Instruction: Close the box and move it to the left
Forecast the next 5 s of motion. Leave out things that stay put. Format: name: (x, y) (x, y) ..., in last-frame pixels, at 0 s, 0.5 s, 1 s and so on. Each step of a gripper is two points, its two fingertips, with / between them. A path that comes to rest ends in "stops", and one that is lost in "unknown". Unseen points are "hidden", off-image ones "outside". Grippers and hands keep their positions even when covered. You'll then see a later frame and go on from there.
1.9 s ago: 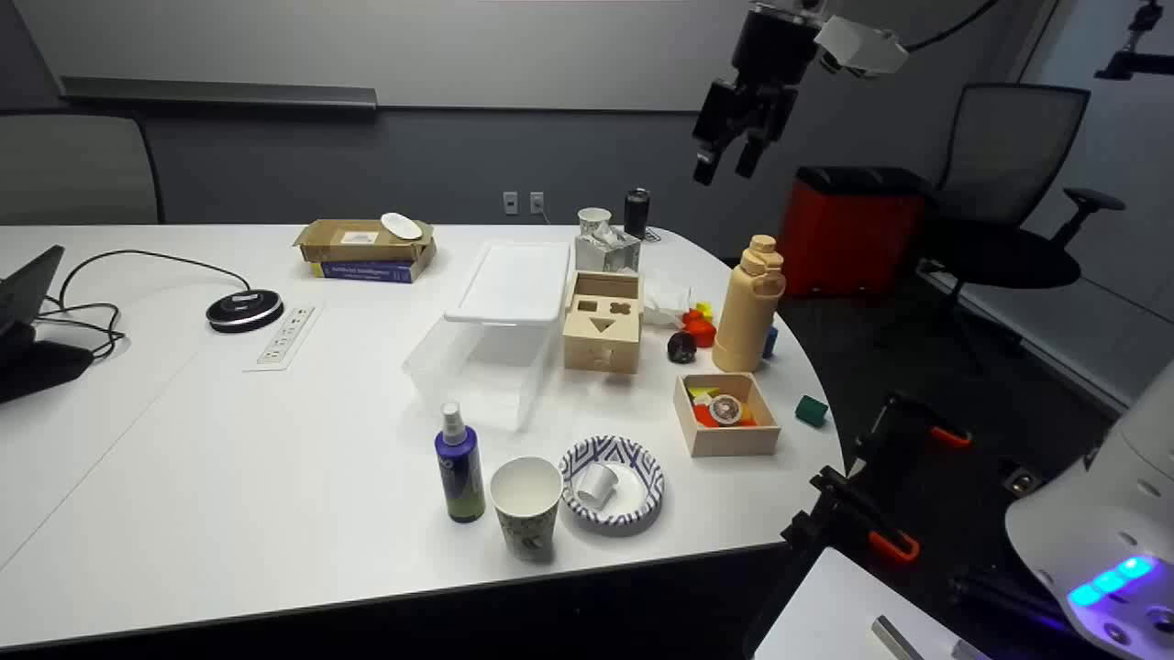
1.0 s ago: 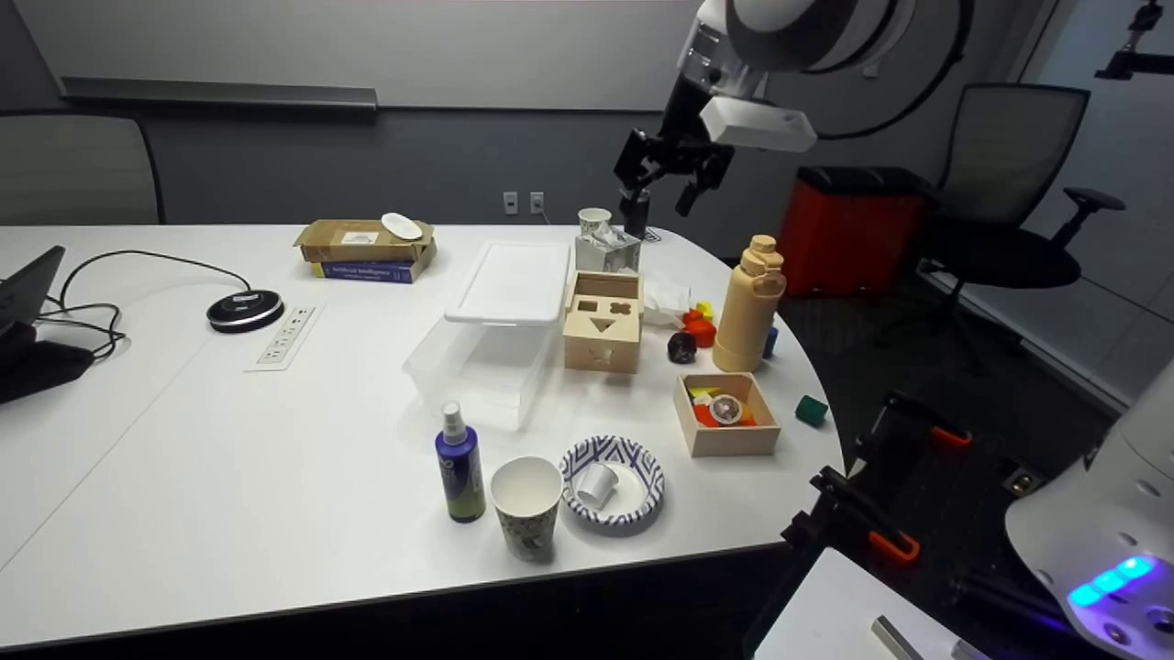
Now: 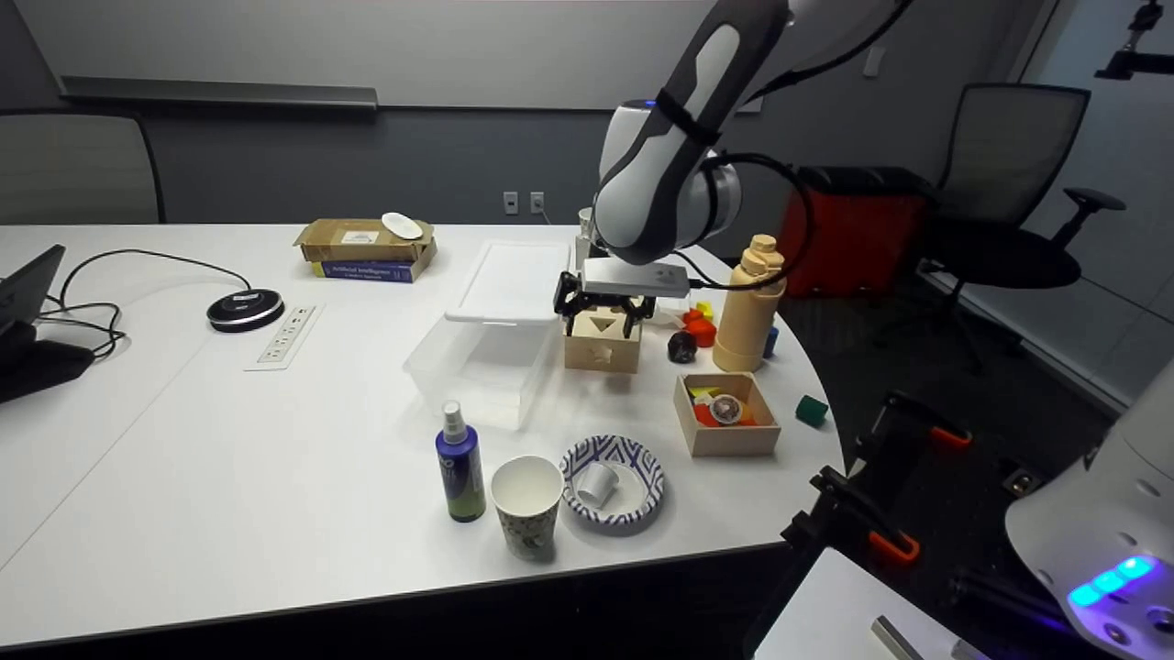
gripper: (624, 333)/(572, 331) (623, 350)/(573, 349) (619, 350)/(569, 348) (618, 336)/(569, 331) (617, 329)/(570, 323) (615, 329)/(567, 323) (619, 325)/(571, 320) (615, 332)/(567, 328) (601, 310)/(552, 304) (622, 276)/(574, 268) (663, 265)/(618, 257)

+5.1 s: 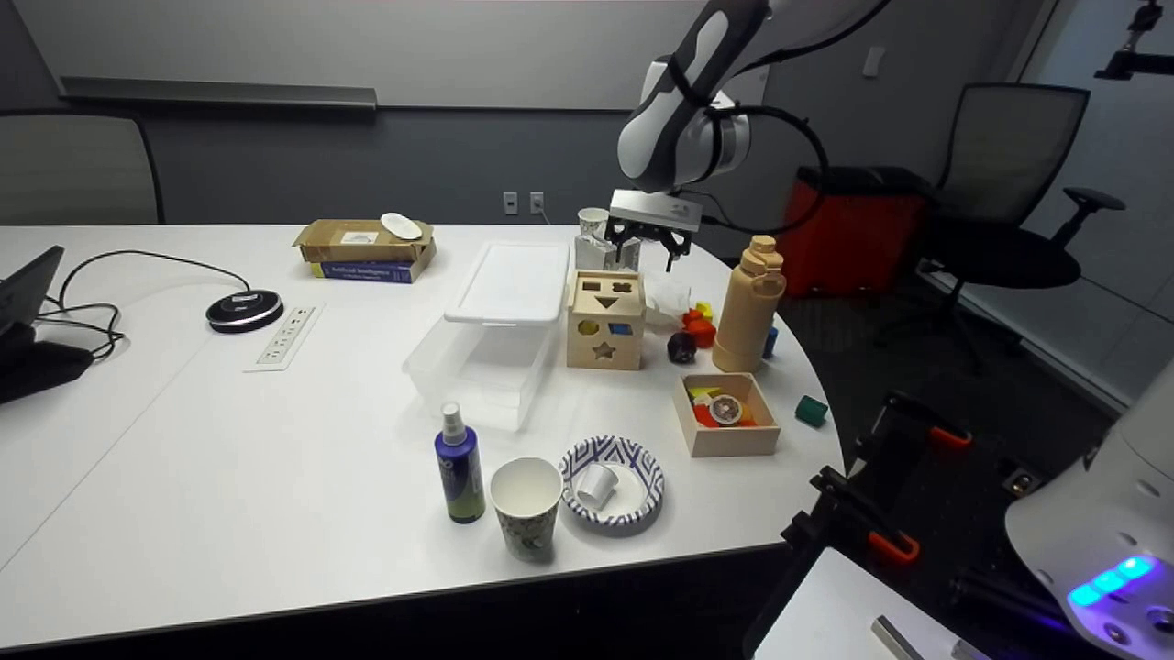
wooden shape sorter box: (605, 319) (605, 319) (605, 319) (605, 319) (599, 317) (595, 318) (600, 331) (607, 348) (606, 367) (604, 386) (600, 401)
gripper: (667, 267)/(621, 259) (672, 284)/(626, 278) (670, 288)/(626, 282) (665, 295)/(623, 291) (648, 300)/(631, 299) (627, 295)/(622, 295) (629, 303)/(629, 303) (634, 320)/(634, 320) (626, 335)/(626, 335) (642, 359)/(630, 362) (665, 369)/(625, 379)

